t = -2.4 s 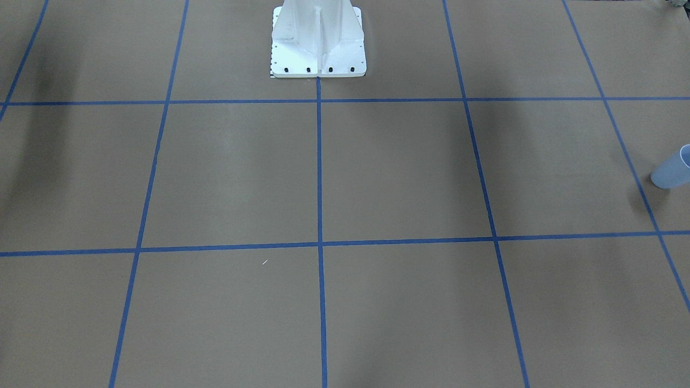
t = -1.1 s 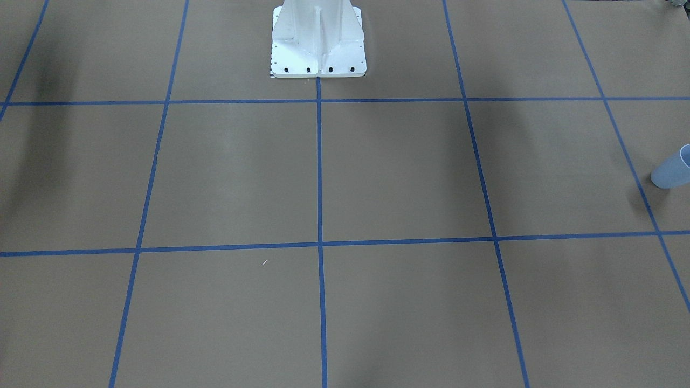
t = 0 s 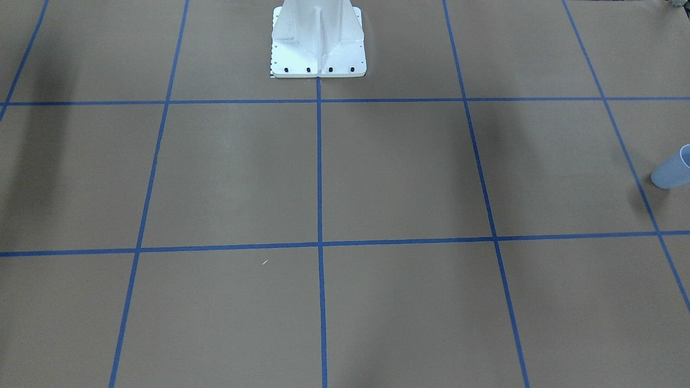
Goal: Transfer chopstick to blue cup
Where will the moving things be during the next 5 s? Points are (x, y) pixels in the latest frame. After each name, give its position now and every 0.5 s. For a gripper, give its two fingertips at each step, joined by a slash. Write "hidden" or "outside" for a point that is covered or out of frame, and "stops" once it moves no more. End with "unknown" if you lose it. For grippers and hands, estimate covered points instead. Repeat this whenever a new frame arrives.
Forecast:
blue cup: (675, 167) (675, 167) (675, 167) (675, 167) (665, 162) (648, 153) (628, 144) (517, 146) (427, 149) (375, 153) (324, 157)
robot's left gripper: outside outside outside outside outside (683, 171)/(681, 170) (651, 153)/(649, 152) (524, 157)/(522, 156) (390, 150)/(388, 149) (329, 156)/(327, 156) (329, 161)/(327, 161)

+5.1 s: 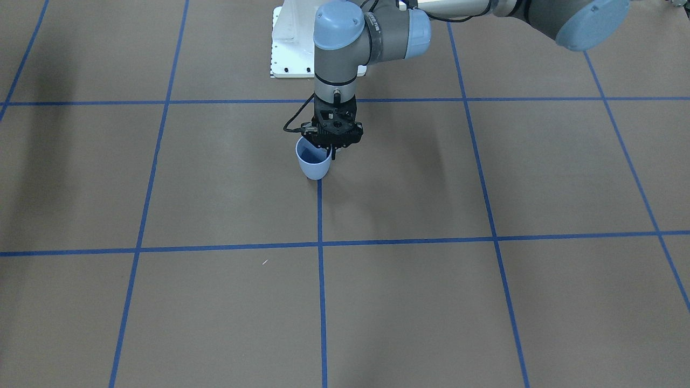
robot's left gripper: (329, 162)/(327, 162) (335, 162)/(315, 161) (396, 163)/(353, 157) (549, 193)/(503, 177) outside outside outside outside stops

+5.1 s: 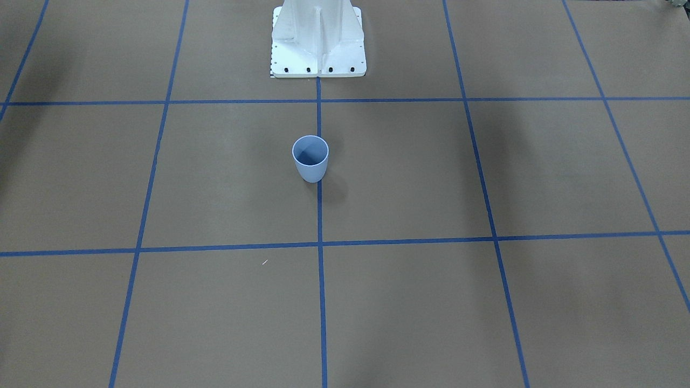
pink chopstick: hidden hidden hidden hidden (227, 146) (255, 147) (283, 149) (292, 153) stops
robot's right gripper: outside outside outside (40, 169)/(35, 169) (182, 155)/(178, 153) (249, 150)/(246, 148) (257, 153)/(254, 150) (266, 157)/(258, 151) (261, 168)/(224, 148) (164, 206)/(111, 189) (12, 213)/outside

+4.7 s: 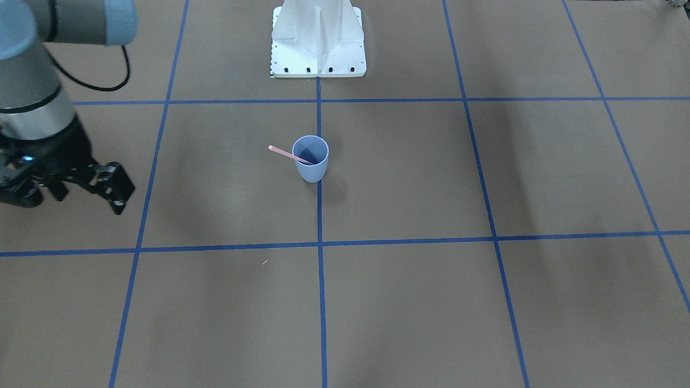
robot's right gripper: (109, 216)/(51, 204) outside outside outside outside outside outside stops

